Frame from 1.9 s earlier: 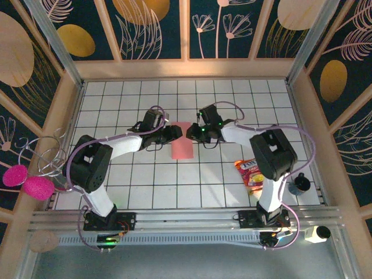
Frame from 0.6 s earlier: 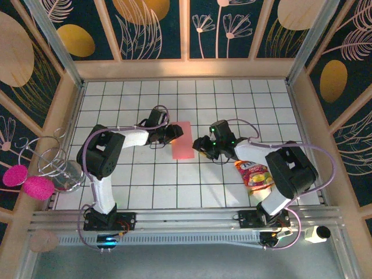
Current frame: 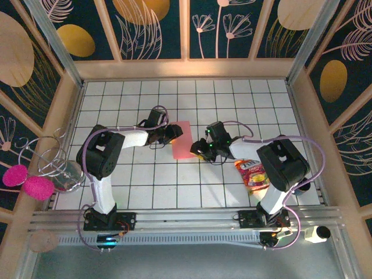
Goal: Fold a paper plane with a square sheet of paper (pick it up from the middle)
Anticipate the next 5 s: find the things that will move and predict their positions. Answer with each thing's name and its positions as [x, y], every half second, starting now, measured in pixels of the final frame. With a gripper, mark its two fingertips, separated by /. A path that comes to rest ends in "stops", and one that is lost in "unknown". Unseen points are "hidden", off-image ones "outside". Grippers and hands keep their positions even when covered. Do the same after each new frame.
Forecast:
robot's right gripper: [191, 152]/[196, 155] [189, 151]/[193, 153] [188, 150]/[191, 152] [190, 151]/[192, 152] [193, 153]/[193, 154] [192, 152]/[192, 152] [182, 147]/[182, 147] [180, 147]/[180, 147] stops

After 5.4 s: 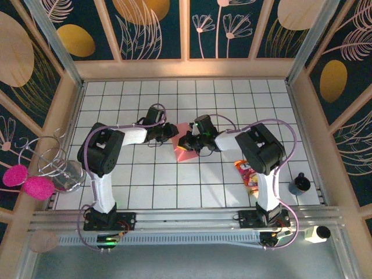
robot's left gripper: [174, 135]/[177, 133] [174, 135]/[177, 133] [174, 135]/[177, 133] [174, 135]/[177, 133] [174, 135]/[177, 133] [173, 134]/[177, 132] [162, 121]/[167, 117] [167, 135]/[169, 133] [174, 140]/[174, 140] [175, 145]/[175, 145] [174, 145]/[174, 145]

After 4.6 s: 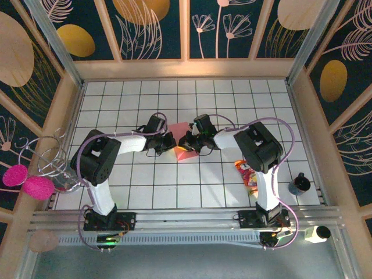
robot's left gripper: [174, 145]/[174, 145] [174, 145]/[174, 145] [174, 143]/[174, 143] [174, 140]/[174, 140] [179, 148]/[180, 148] [181, 149]/[182, 149] [181, 150]/[181, 150] [180, 151]/[180, 151] [179, 151]/[179, 151] [175, 156]/[175, 156] [170, 157]/[170, 157]

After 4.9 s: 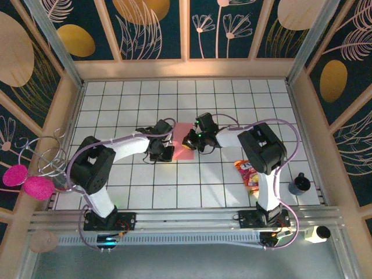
robot's left gripper: [169, 159]/[169, 159] [177, 153]/[177, 153] [175, 155]/[175, 155] [175, 155]/[175, 155] [175, 156]/[175, 156] [176, 155]/[176, 155] [176, 157]/[176, 157] [174, 145]/[176, 145] [177, 138]/[180, 137] [173, 143]/[175, 141] [173, 142]/[175, 141]
robot's right gripper: [183, 145]/[183, 145] [183, 144]/[183, 144] [184, 142]/[184, 142] [179, 147]/[179, 147] [193, 137]/[193, 137] [186, 137]/[186, 137] [183, 143]/[183, 143] [185, 136]/[187, 137] [190, 135]/[194, 138] [187, 141]/[191, 144] [185, 141]/[187, 143]

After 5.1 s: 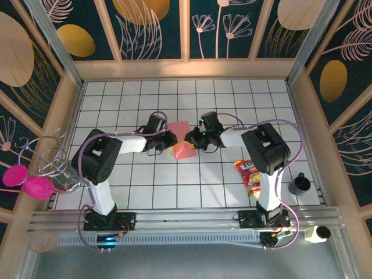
pink sheet of paper: [181, 140] [181, 139] [179, 129] [178, 119] [178, 114] [179, 115] [164, 116] [150, 108] [163, 131] [167, 132] [171, 133]
robot's left gripper: [173, 142]/[175, 141] [173, 142]/[175, 141] [161, 134]/[168, 129] [168, 129]/[173, 122] [173, 127]/[175, 122] [174, 124]/[175, 123] [165, 122]/[165, 122] [149, 119]/[149, 119] [162, 135]/[164, 135] [176, 142]/[184, 142] [150, 136]/[160, 131]
robot's right gripper: [184, 140]/[187, 142] [181, 140]/[182, 142] [182, 130]/[182, 130] [182, 113]/[182, 113] [180, 117]/[180, 117] [181, 118]/[182, 120] [201, 114]/[206, 118] [214, 115]/[220, 119] [218, 118]/[224, 122] [217, 119]/[223, 124] [181, 132]/[184, 134]

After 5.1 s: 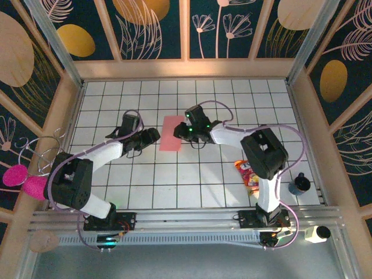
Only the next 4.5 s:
pink sheet of paper: [171, 133] [172, 134] [177, 137] stops
robot's left gripper: [148, 142]/[157, 136] [152, 144]/[161, 138] [157, 151]/[166, 145] [164, 154]/[171, 149] [166, 156]/[171, 153] [171, 151]/[175, 148] [171, 144]/[174, 142] stops
robot's right gripper: [175, 134]/[179, 135] [174, 140]/[178, 141] [182, 139]/[186, 140] [183, 138]/[186, 140] [184, 141]/[187, 142] [184, 141]/[187, 142] [184, 141]/[187, 142] [184, 140]/[187, 142] [176, 136]/[185, 134] [174, 153]/[181, 147]

